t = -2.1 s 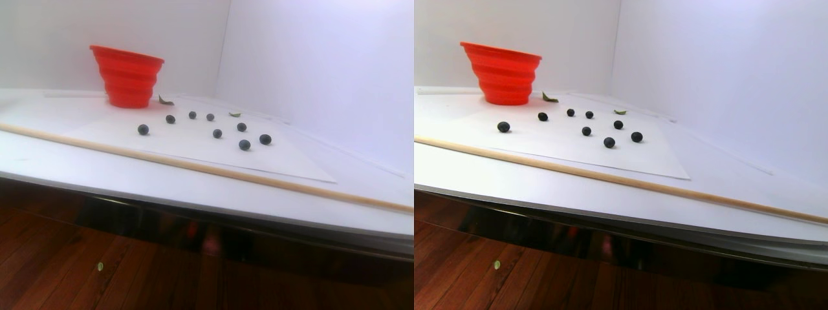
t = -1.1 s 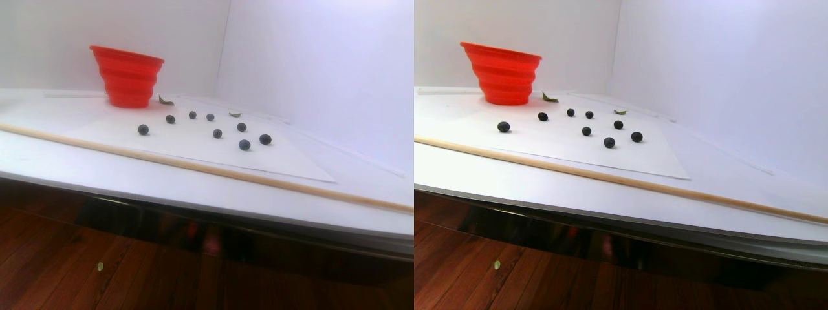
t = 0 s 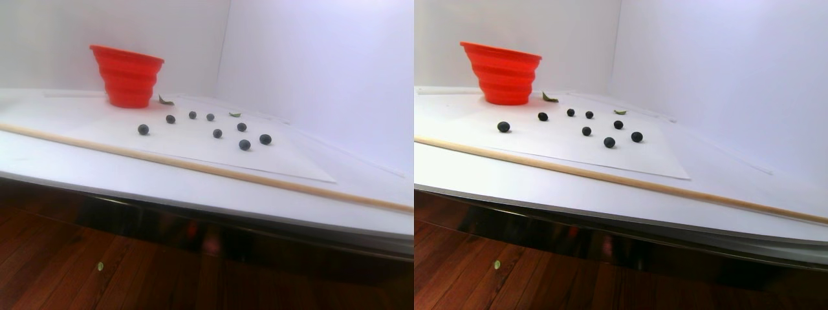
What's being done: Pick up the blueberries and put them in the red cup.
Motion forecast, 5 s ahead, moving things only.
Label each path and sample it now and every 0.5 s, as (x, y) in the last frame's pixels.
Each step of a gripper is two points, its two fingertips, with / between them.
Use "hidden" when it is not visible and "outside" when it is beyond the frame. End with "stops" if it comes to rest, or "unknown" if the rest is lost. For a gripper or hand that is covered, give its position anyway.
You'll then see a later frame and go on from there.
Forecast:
black gripper with pink fingertips: outside outside outside outside (155, 9)/(186, 9) (144, 28)/(177, 31) (142, 54)/(175, 58) (136, 79)/(168, 83) (131, 97)/(164, 101) (127, 115)/(159, 119) (127, 124)/(157, 127)

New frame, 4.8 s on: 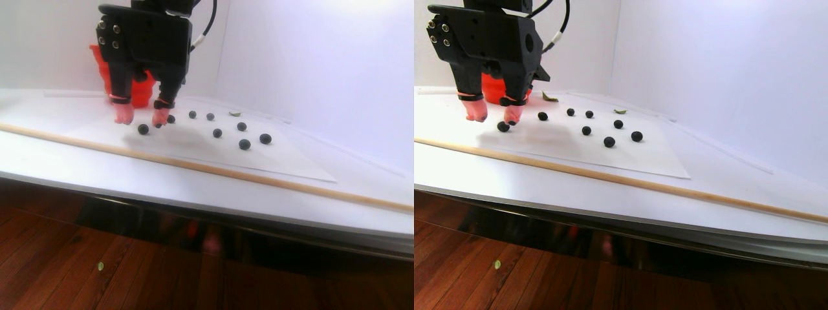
blueberry: (142, 129) (142, 129) (142, 129) (142, 129) (142, 129) (143, 130) (144, 130) (144, 127) (146, 113) (144, 94) (143, 77)
black gripper with pink fingertips: (127, 123)/(158, 127) (127, 125)/(156, 128) (128, 128)/(155, 130) (129, 130)/(154, 132) (131, 130)/(154, 132) (134, 130)/(154, 132) (135, 130)/(153, 132) (137, 127)/(154, 129) (137, 114)/(156, 116) (135, 96)/(154, 97) (133, 77)/(152, 79)

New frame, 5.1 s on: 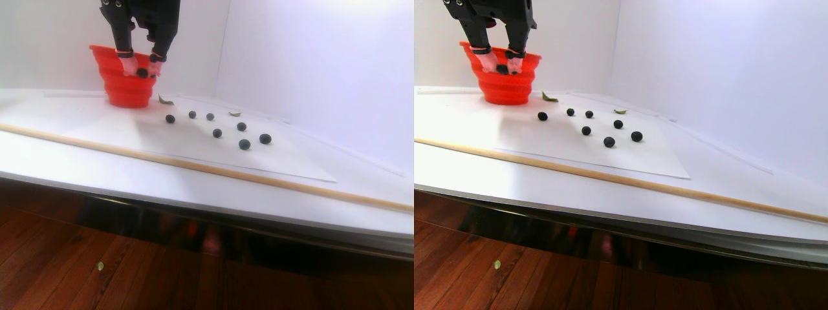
blueberry: (142, 74) (136, 61) (138, 44) (135, 37) (132, 44) hidden hidden hidden hidden hidden hidden
black gripper with pink fingertips: (133, 74)/(151, 75) (127, 62)/(145, 63) (129, 45)/(147, 46) (127, 37)/(144, 38) (124, 45)/(140, 46) (120, 43)/(141, 45) (123, 43)/(145, 45) (137, 31)/(159, 34) (147, 40)/(169, 42) (160, 52)/(181, 53) (169, 61)/(192, 62)

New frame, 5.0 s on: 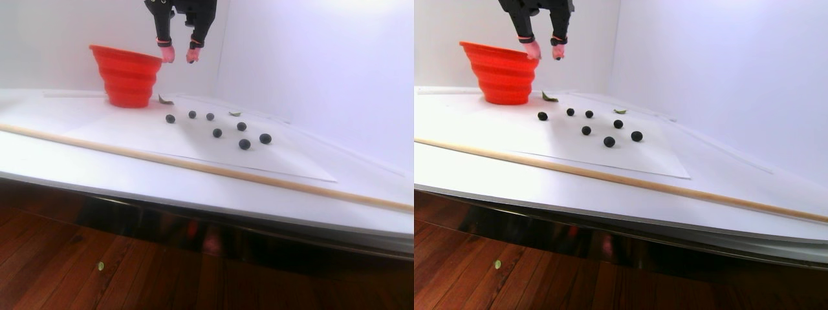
black gripper with pink fingertips: (169, 61)/(192, 62) (172, 68)/(194, 70) (172, 85)/(194, 87) (169, 99)/(191, 100) (166, 109)/(188, 110) (163, 111)/(185, 113) (160, 112)/(182, 115) (162, 118)/(182, 119) stops

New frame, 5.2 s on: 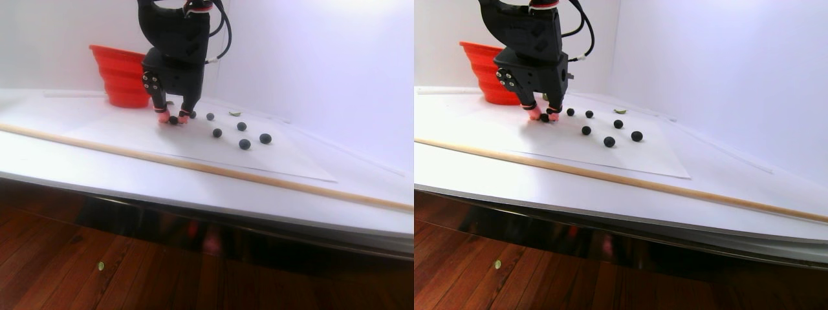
blueberry: (173, 120) (174, 110) (171, 97) (160, 84) (150, 70) (142, 54) (138, 44) (135, 36) hidden hidden hidden
black gripper with pink fingertips: (166, 120)/(181, 123) (167, 110)/(183, 113) (163, 97)/(180, 100) (151, 83)/(169, 85) (141, 69)/(159, 71) (135, 54)/(153, 57) (128, 44)/(147, 48) (126, 36)/(144, 39) (124, 39)/(145, 43) (128, 43)/(150, 48) (135, 43)/(157, 48)

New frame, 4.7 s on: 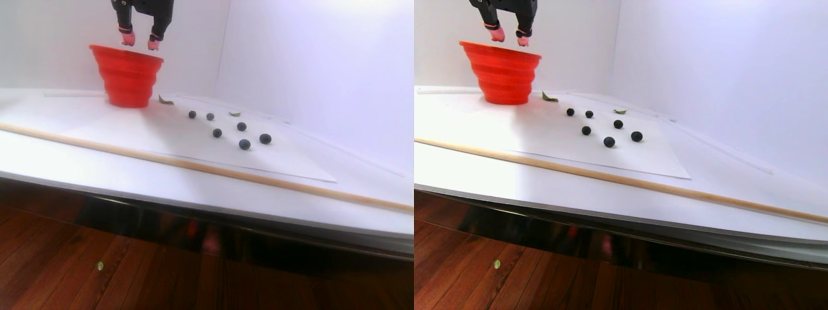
black gripper with pink fingertips: (131, 44)/(153, 49) (138, 43)/(159, 46) (152, 42)/(173, 45) (169, 44)/(189, 46) (179, 53)/(200, 55) (185, 71)/(205, 72) (187, 89)/(207, 90) (186, 96)/(207, 97) (186, 102)/(207, 103) (186, 106)/(206, 107) (184, 107)/(203, 108)

